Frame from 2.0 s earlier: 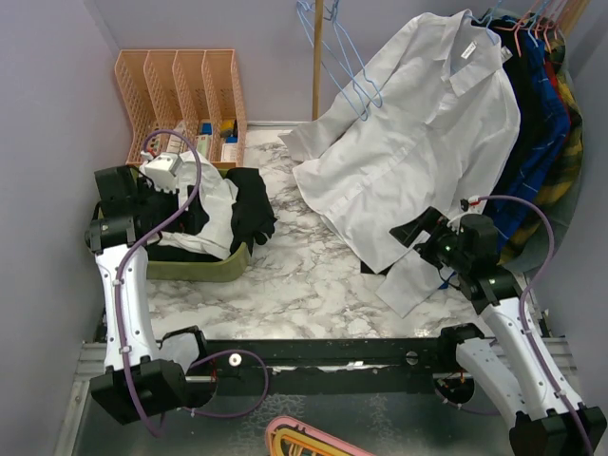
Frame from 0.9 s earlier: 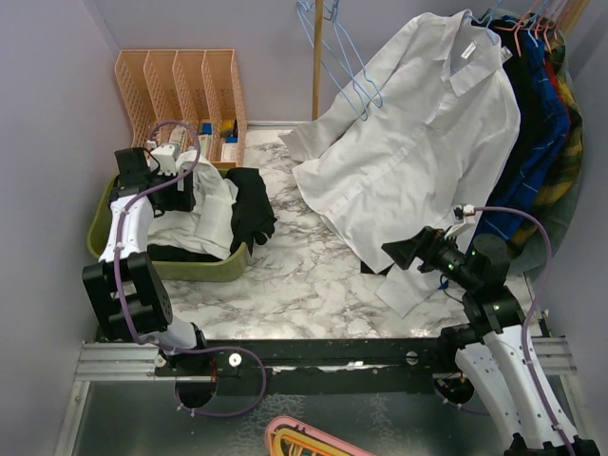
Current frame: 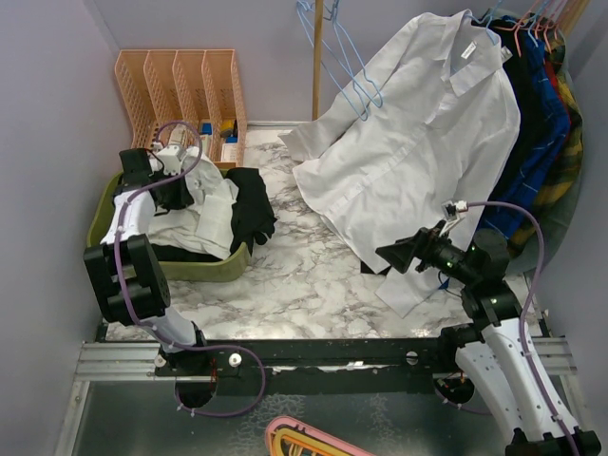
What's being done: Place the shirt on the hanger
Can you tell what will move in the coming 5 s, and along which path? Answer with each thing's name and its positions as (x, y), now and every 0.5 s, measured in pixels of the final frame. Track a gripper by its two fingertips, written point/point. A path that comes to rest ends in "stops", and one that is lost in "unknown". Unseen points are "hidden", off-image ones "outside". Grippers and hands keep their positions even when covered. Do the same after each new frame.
white shirt: (193, 209) (189, 200) (193, 202) (193, 204) (191, 202) (197, 154) (239, 162) (261, 178) (267, 150) (282, 241) (287, 245)
robot's left gripper: (192, 200)/(193, 200) (185, 166)/(185, 167) (182, 187)/(183, 188) (180, 192)/(181, 193) (174, 182)/(175, 183) (117, 102)/(119, 103) (161, 92)/(166, 95) (192, 118)/(196, 122) (165, 66)/(170, 70) (268, 165)/(270, 167) (270, 161)/(277, 170)
robot's right gripper: (378, 248)/(394, 242) (344, 212)/(355, 186) (266, 190)/(273, 152) (229, 187)/(229, 145) (225, 189)/(225, 184) (239, 56)/(241, 54) (288, 51)/(290, 49) (306, 118)/(307, 116) (348, 66)/(349, 64) (345, 228)/(347, 227) (379, 263)/(380, 263)

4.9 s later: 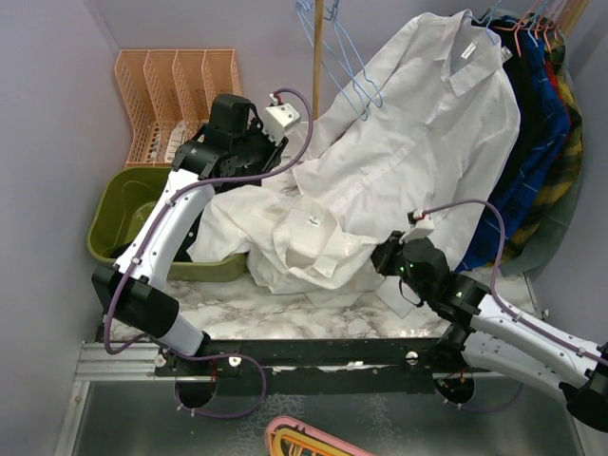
white shirt: (285, 243) (293, 250) (296, 254) stops
light blue wire hanger: (342, 52) (342, 52) (342, 52) (342, 52) (342, 52) (341, 51) (340, 50) (350, 48) (367, 52) (394, 79) (424, 142)
robot's left gripper: (274, 155)/(280, 162) (265, 166)/(272, 178) (303, 207)/(312, 220) (286, 204)/(300, 213) (248, 209)/(263, 215) (252, 214)/(265, 220) (256, 216)/(269, 222) (257, 211)/(270, 219) (268, 204)/(280, 217) (283, 205)/(296, 215) (310, 203)/(327, 218)
robot's right gripper: (369, 248)/(370, 248) (388, 267)/(409, 280) (386, 214)/(419, 219) (386, 34)/(421, 33) (350, 40)/(375, 35) (353, 53)/(371, 49) (352, 61)/(361, 59) (359, 59)/(361, 59) (376, 74)/(377, 73) (403, 113)/(405, 112) (429, 179)/(431, 178)

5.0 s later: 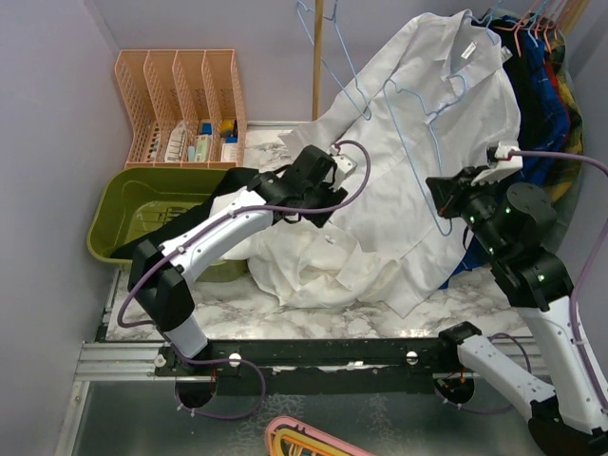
white shirt: (296, 254) (296, 253) (296, 252) (296, 251) (296, 248) (296, 244) (296, 243) (296, 243) (296, 243) (292, 240) (291, 239)
light blue wire hanger: (424, 142) (422, 184) (421, 226) (396, 260) (374, 267) (365, 241) (357, 228) (348, 228) (339, 230) stops
robot's left gripper: (310, 203)/(327, 218) (314, 224)/(328, 250) (312, 234)/(313, 235) (302, 214)/(303, 215) (314, 215)/(314, 216) (321, 217)/(322, 218) (324, 204)/(325, 205) (327, 207)/(328, 208) (310, 269)/(306, 294) (320, 177)/(319, 203) (327, 181)/(326, 202)
robot's right gripper: (429, 177)/(431, 177) (441, 216)/(443, 216) (431, 260)/(432, 260) (415, 297)/(416, 296) (393, 295)/(394, 295) (381, 260)/(381, 260) (370, 249)/(370, 249) (350, 247)/(351, 247) stops

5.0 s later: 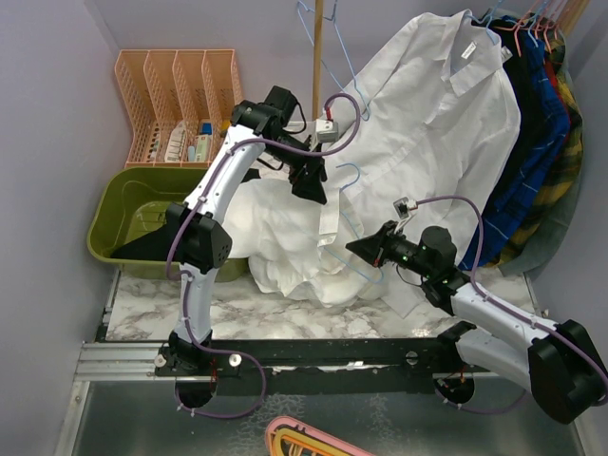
white shirt: (291, 239) (291, 239) (289, 237) (286, 232) (281, 224) (280, 222) (279, 223) (276, 220) (272, 215) stops
light blue wire hanger: (336, 231) (336, 231) (330, 217) (323, 197) (325, 185) (324, 187) (322, 192) (316, 186) (307, 175) (299, 166) (299, 172)
robot's left gripper: (327, 181)/(326, 202) (329, 192)/(329, 205) (336, 209)/(335, 216) (322, 175)/(325, 185) (323, 158)/(327, 167) (324, 160)/(328, 169) (322, 161)/(327, 170) (316, 157)/(320, 166) (306, 152)/(309, 159) (293, 136)/(295, 142) (293, 142)/(295, 148)
robot's right gripper: (348, 244)/(349, 243) (348, 244)/(349, 243) (350, 247)/(350, 246) (380, 219)/(400, 209) (356, 236)/(375, 235) (325, 232)/(343, 232) (326, 228)/(344, 230) (331, 226)/(341, 227) (362, 230)/(368, 231) (368, 241)/(382, 240) (318, 224)/(332, 219)

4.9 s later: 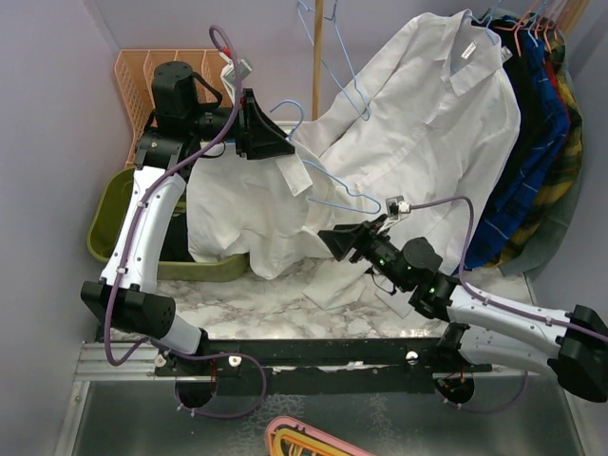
white shirt: (269, 212) (268, 212) (264, 210) (261, 208) (258, 204) (261, 212) (266, 222) (271, 229) (275, 231) (276, 230) (279, 231)
light blue wire hanger: (299, 172) (298, 173) (291, 175) (276, 169) (271, 157) (275, 169) (280, 187) (287, 201) (298, 205) (301, 200) (303, 199)
robot's left gripper: (293, 141)/(295, 147) (293, 141)/(295, 148) (287, 137)/(290, 146) (268, 141)/(274, 152) (261, 121)/(269, 132) (282, 144)/(286, 156) (283, 162)/(283, 177) (293, 179)/(291, 194) (303, 179)/(303, 193) (306, 173)/(306, 187) (308, 175)/(308, 188)
robot's right gripper: (321, 229)/(335, 225) (317, 212)/(327, 212) (349, 211)/(350, 211) (356, 198)/(357, 198) (328, 200)/(330, 200) (354, 207)/(381, 175) (352, 224)/(376, 191) (336, 246)/(347, 211) (328, 229)/(329, 227) (320, 229)/(323, 217) (325, 226)/(326, 225)

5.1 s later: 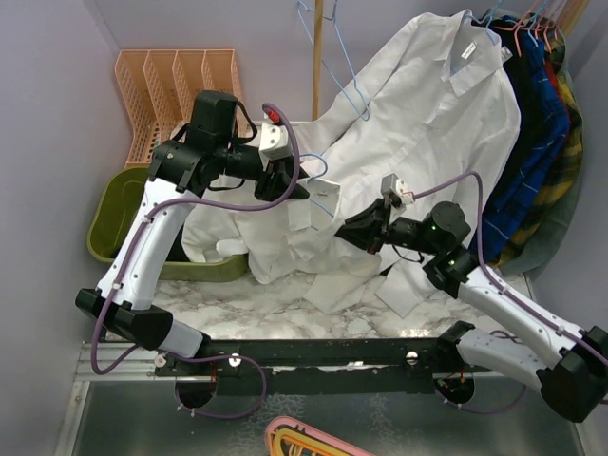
white shirt: (280, 232) (289, 240) (294, 244) (294, 244) (292, 244) (290, 243) (290, 241) (300, 243) (315, 234) (353, 187) (372, 150)
light blue wire hanger: (304, 199) (309, 212) (311, 220) (307, 218) (304, 219) (299, 212) (298, 208) (334, 215) (367, 192) (410, 104) (429, 43)
robot's left gripper: (309, 179)/(309, 192) (298, 192)/(297, 205) (274, 161)/(279, 191) (298, 145)/(298, 190) (309, 175)/(309, 179) (309, 175)/(309, 176) (311, 170)/(311, 171) (289, 122)/(305, 164) (239, 94)/(275, 128) (205, 98)/(246, 127) (201, 104)/(241, 131)
robot's right gripper: (330, 229)/(330, 228) (347, 239)/(347, 237) (363, 249)/(364, 247) (351, 243)/(352, 241) (346, 246)/(347, 244) (332, 235)/(334, 231) (326, 226)/(327, 224) (359, 239)/(361, 238) (379, 210)/(381, 210) (419, 122)/(421, 122) (446, 54)/(449, 53)

